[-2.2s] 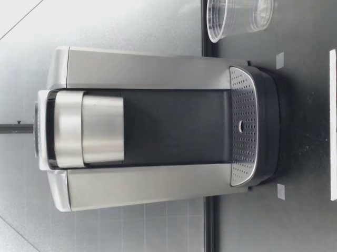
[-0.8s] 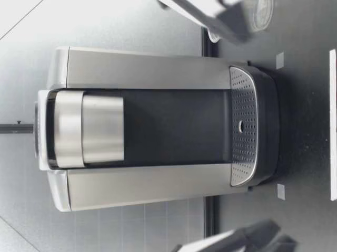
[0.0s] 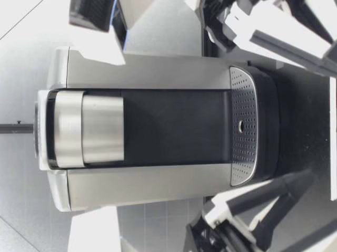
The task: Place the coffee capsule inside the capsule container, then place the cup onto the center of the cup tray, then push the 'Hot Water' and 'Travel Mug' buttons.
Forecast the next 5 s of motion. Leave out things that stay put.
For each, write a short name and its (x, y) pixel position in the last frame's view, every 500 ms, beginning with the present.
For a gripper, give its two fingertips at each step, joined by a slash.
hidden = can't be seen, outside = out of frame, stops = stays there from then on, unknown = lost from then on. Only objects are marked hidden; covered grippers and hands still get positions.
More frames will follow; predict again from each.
white coffee capsule: hidden hidden hidden hidden hidden (335, 125) (331, 133) (321, 138) (318, 138) (316, 138) (312, 137)
silver coffee machine lid: (60, 130) (60, 130) (60, 130) (60, 130) (60, 130) (60, 130) (60, 130) (60, 130) (52, 130) (40, 130) (27, 130)
robot's left gripper: (295, 177)/outside (306, 151)/outside (311, 138)/outside (321, 121)/outside (334, 119)/outside (328, 120)/outside (319, 128)/outside (298, 139)/(336, 154) (292, 138)/(329, 154) (293, 138)/(330, 154) (283, 138)/(318, 153)
robot's right gripper: outside/(334, 67) outside outside outside outside (264, 78)/(261, 80) (98, 87)/(100, 87) (82, 110)/(84, 109) (51, 111)/(53, 110) (1, 111)/(4, 110) outside

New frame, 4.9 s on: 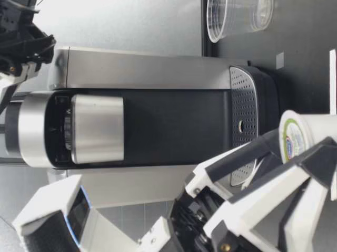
white coffee capsule: (312, 137) (311, 138) (243, 133) (76, 124) (16, 133) (20, 134) (40, 132) (54, 130) (58, 130) stops
silver coffee machine lid: (29, 130) (16, 130) (13, 130) stops
robot's left gripper: (283, 138)/(318, 153) (282, 139)/(318, 156) (235, 136)/(263, 154) (32, 119)/(51, 137) outside (1, 132)/(34, 142) (13, 128)/(50, 140) (5, 128)/(55, 140) (19, 143)/(65, 151) (55, 169)/(72, 183) (88, 205)/(89, 213)
robot's right gripper: outside outside outside outside outside outside outside outside outside outside (11, 80)/(12, 78)

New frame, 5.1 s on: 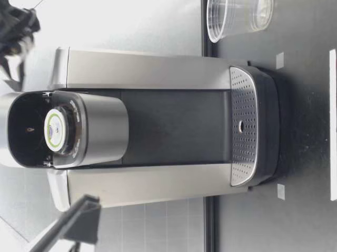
silver coffee machine lid: (13, 130) (13, 130) (21, 130) (39, 130) (54, 130) (58, 130) stops
robot's left gripper: (90, 209)/(91, 217) (99, 210)/(100, 219) (99, 210)/(100, 219) (98, 210)/(100, 219) (98, 210)/(100, 219) (105, 209)/(106, 217) (139, 203)/(142, 211) (145, 202)/(149, 209) (149, 203)/(152, 211) (154, 206)/(157, 213) (158, 208)/(162, 216)
robot's right gripper: (18, 85)/(20, 83) (22, 94)/(24, 92) (11, 100)/(12, 99) (9, 106)/(11, 105) (28, 98)/(30, 97) (53, 13)/(57, 12) outside outside outside outside outside

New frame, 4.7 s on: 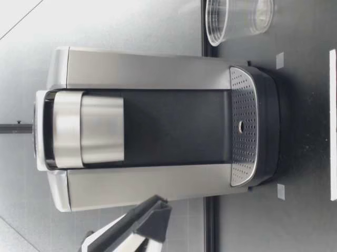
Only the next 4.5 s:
clear plastic cup: (237, 16) (225, 33) (201, 69) (202, 104) (208, 118) (210, 121) (212, 120) stops
robot's left gripper: (156, 207)/(160, 215) (159, 208)/(162, 216) (159, 208)/(162, 216) (165, 212)/(169, 220) (162, 224)/(166, 232) (162, 224)/(166, 233) (163, 224)/(167, 233) (162, 225)/(166, 234) (167, 227)/(169, 233) (135, 205)/(134, 209)
robot's right gripper: outside outside (178, 33)/(180, 31) (176, 74)/(178, 72) (185, 81)/(187, 79) (188, 85)/(189, 83) (180, 94)/(196, 75) (164, 88)/(183, 67) (163, 27)/(178, 13) (101, 4)/(109, 15)

